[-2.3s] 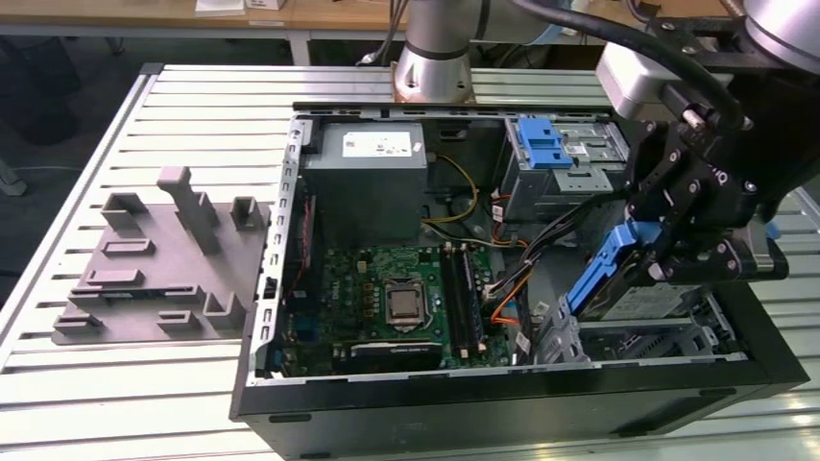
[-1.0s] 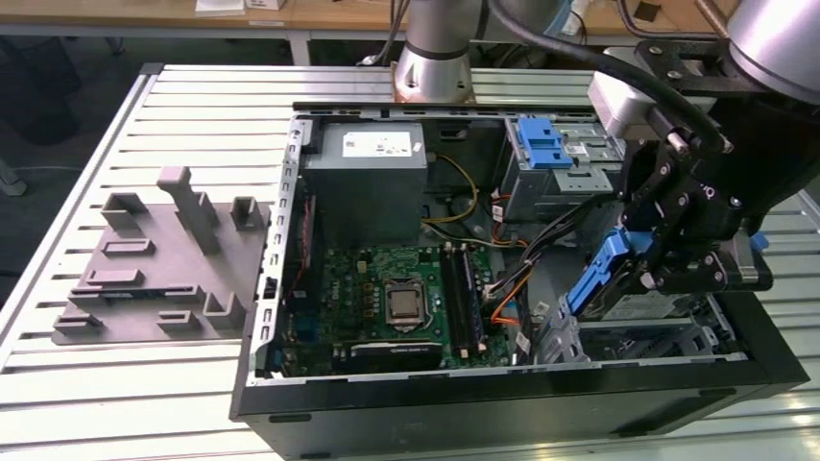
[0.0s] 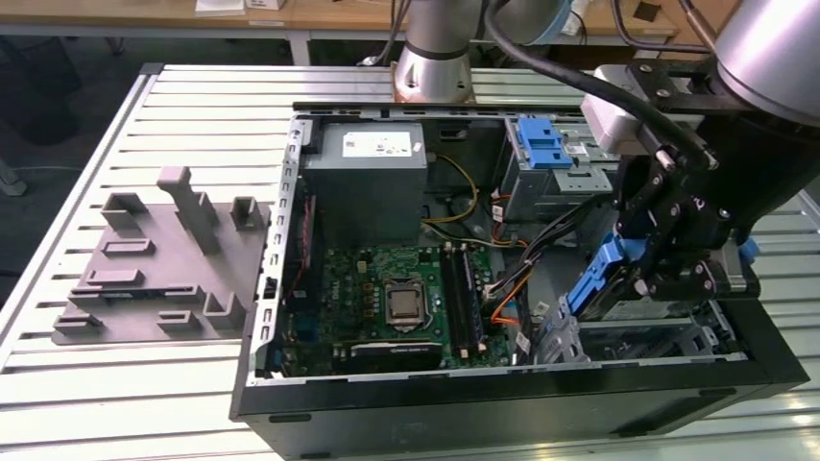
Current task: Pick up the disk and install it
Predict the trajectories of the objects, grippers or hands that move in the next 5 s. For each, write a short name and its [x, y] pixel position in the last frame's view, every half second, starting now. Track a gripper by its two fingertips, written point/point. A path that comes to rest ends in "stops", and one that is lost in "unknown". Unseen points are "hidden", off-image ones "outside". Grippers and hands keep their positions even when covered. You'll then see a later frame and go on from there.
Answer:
hard disk in blue caddy: [647, 286] [645, 287] [634, 298] [607, 324] stops
gripper: [615, 261]/[626, 290] [612, 265]/[623, 293] [612, 265]/[623, 293] [611, 261]/[625, 298] [606, 263]/[622, 305] [605, 275]/[615, 301] [609, 287]/[610, 290] stops

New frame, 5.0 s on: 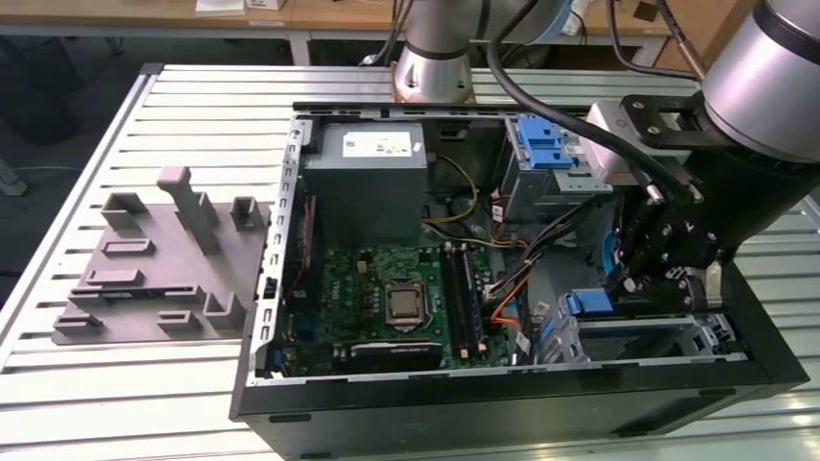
gripper: [614, 288]/[614, 289] [635, 287]/[635, 288] [656, 286]/[656, 287] [658, 284]/[659, 284] [659, 277]/[660, 277] [662, 270]/[662, 270] [665, 265]/[665, 265] [665, 256]/[666, 257] [663, 245]/[663, 246] [662, 237]/[662, 238] [662, 237]/[663, 238]

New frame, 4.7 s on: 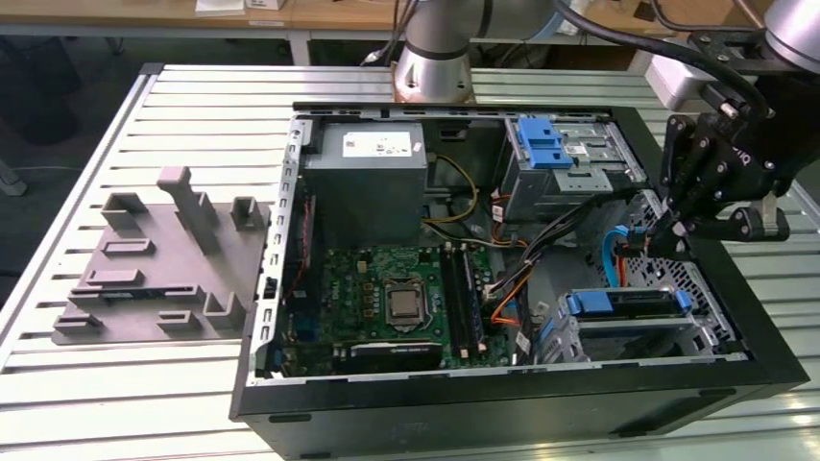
gripper: [662, 237]/[663, 238] [663, 239]/[663, 239] [663, 239]/[667, 245] [660, 235]/[667, 248] [658, 235]/[666, 250] [654, 231]/[664, 251] stops

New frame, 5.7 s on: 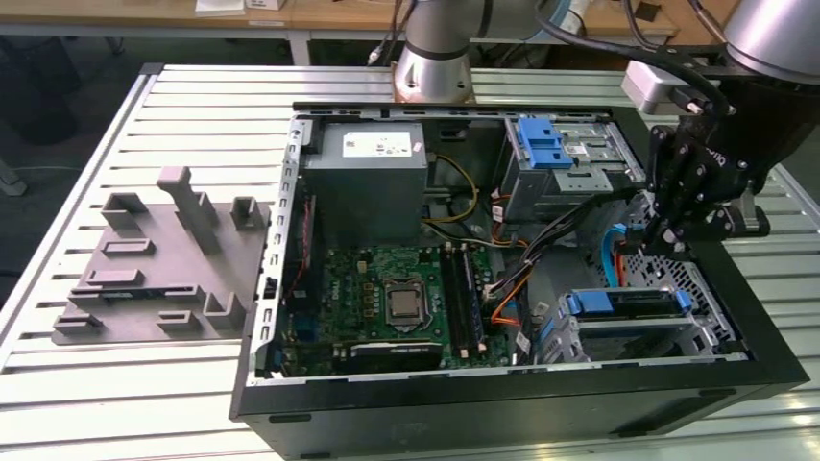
gripper: [653, 243]/[656, 249] [652, 244]/[655, 250] [650, 251]/[654, 257] [650, 251]/[653, 257] [652, 256]/[655, 262] [650, 258]/[653, 264] [651, 264]/[654, 270] [650, 264]/[653, 271] [649, 266]/[652, 272] [650, 272]/[653, 278] [649, 272]/[652, 279]

